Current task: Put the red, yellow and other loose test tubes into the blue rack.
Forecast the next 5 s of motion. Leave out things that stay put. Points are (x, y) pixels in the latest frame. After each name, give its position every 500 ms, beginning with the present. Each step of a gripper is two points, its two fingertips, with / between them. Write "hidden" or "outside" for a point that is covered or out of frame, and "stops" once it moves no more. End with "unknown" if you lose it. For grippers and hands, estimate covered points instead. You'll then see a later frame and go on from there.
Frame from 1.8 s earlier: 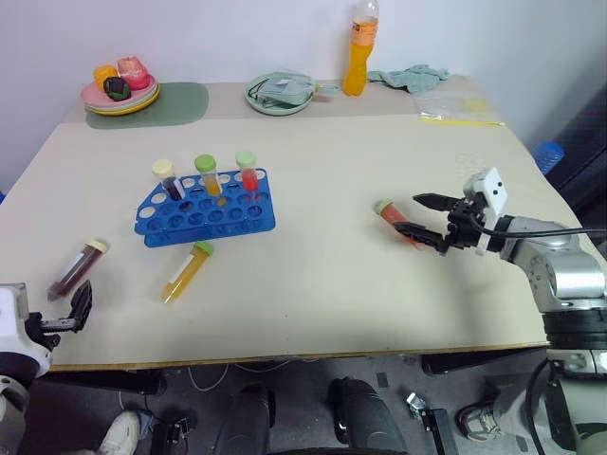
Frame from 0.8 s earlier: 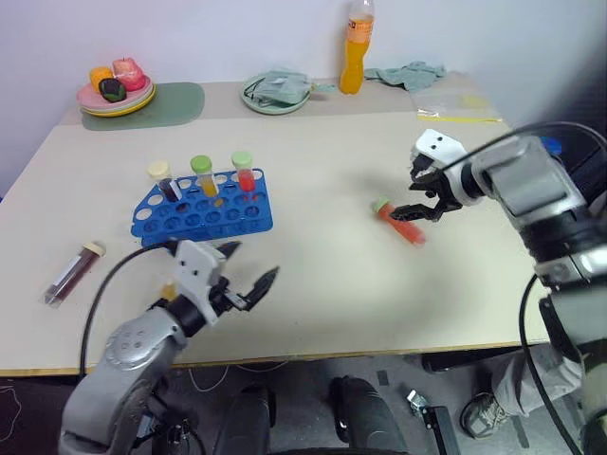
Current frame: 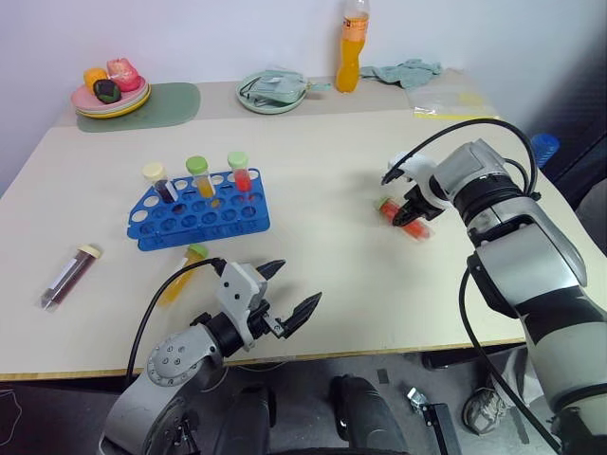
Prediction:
red test tube with green cap: (404, 219) (308, 169) (264, 179) (238, 175) (231, 179) (230, 188) (237, 201) (241, 201) (241, 201) (242, 200) (248, 199)
yellow test tube with green cap: (182, 274) (180, 275) (178, 276) (176, 278) (175, 278) (175, 278) (175, 279) (177, 277) (177, 277) (177, 276) (171, 237)
dark test tube with cream cap: (70, 278) (69, 279) (66, 280) (62, 282) (62, 282) (62, 282) (60, 284) (65, 281) (64, 281) (66, 280) hidden
left gripper: (285, 261)/(322, 292) (243, 251)/(281, 274) (200, 239)/(242, 257) (195, 252)/(237, 268) (193, 261)/(234, 277) (190, 266)/(231, 282) (192, 257)/(233, 273) (138, 240)/(184, 259) (142, 242)/(179, 264) (166, 260)/(186, 276) (164, 232)/(182, 241)
right gripper: (393, 224)/(406, 208) (296, 178)/(316, 161) (252, 181)/(271, 171) (226, 178)/(244, 166) (219, 183)/(238, 171) (219, 191)/(238, 181) (211, 209)/(249, 187) (251, 230)/(272, 194) (273, 258)/(282, 212) (272, 273)/(280, 224) (268, 276)/(276, 227)

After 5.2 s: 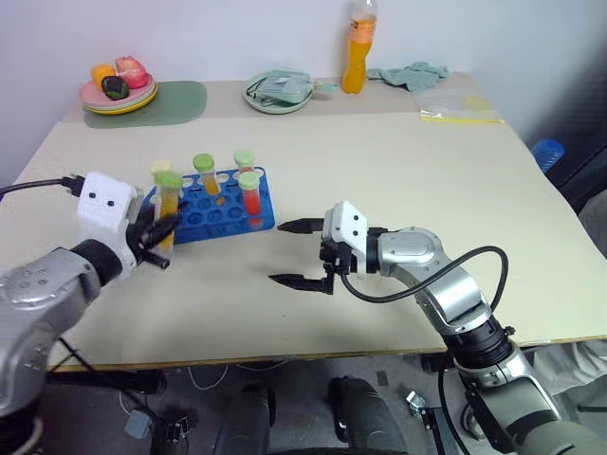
yellow test tube with green cap: (167, 212) (198, 195) (210, 187) (212, 189) (216, 196) (218, 206) (216, 206) (212, 206) (208, 207) (219, 205) (220, 205)
dark test tube with cream cap: hidden (77, 270) (77, 270) (78, 269) (82, 267) (78, 269) (75, 271) (65, 265) (51, 256) (123, 206) (163, 196)
left gripper: (159, 209)/(181, 216) (188, 197)/(210, 199) (200, 191)/(222, 191) (202, 193)/(224, 192) (206, 197)/(228, 194) (170, 208)/(229, 207) (60, 227)/(115, 238) (30, 238)/(72, 250) (46, 239)/(67, 245) (111, 194)/(135, 193) (150, 183)/(173, 181)
right gripper: (267, 277)/(276, 227) (264, 271)/(276, 225) (263, 267)/(277, 223) (263, 266)/(278, 223) (263, 266)/(278, 222) (262, 267)/(277, 223) (261, 269)/(275, 224) (263, 266)/(278, 222) (269, 263)/(286, 220) (265, 264)/(281, 221) (264, 264)/(280, 221)

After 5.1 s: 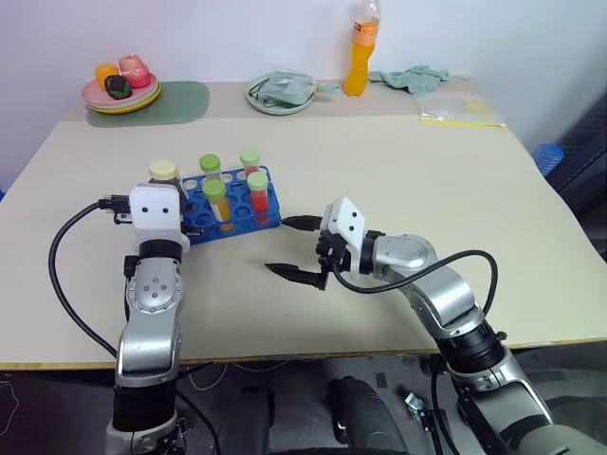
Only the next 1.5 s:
dark test tube with cream cap: (169, 196) (174, 199) (175, 213) (172, 213)
left gripper: (156, 183)/(178, 181) (159, 185)/(181, 182) (156, 191)/(202, 190) (39, 206)/(102, 206)
right gripper: (264, 264)/(280, 221) (264, 263)/(281, 220) (264, 263)/(281, 220) (280, 257)/(296, 215)

